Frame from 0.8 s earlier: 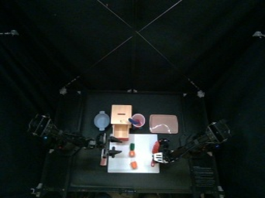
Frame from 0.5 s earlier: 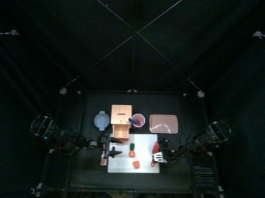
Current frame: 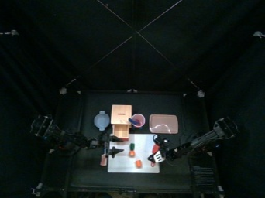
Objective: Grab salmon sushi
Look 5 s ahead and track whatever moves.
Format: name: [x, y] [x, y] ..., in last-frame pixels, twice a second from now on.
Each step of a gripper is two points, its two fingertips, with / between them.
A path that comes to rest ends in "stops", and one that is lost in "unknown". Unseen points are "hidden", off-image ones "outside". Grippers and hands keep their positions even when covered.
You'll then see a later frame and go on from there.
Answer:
robot's left gripper: [122, 140]/[121, 150] [125, 144]/[124, 154] [124, 139]/[124, 149] [124, 133]/[124, 143] [125, 130]/[125, 140] [126, 128]/[126, 138] [119, 129]/[120, 138] [106, 135]/[112, 141] [98, 153]/[106, 156] [98, 159]/[107, 162] [99, 158]/[108, 161]
robot's right gripper: [147, 159]/[152, 156] [146, 148]/[148, 140] [144, 146]/[146, 137] [145, 142]/[146, 134] [144, 142]/[146, 134] [144, 140]/[146, 132] stops

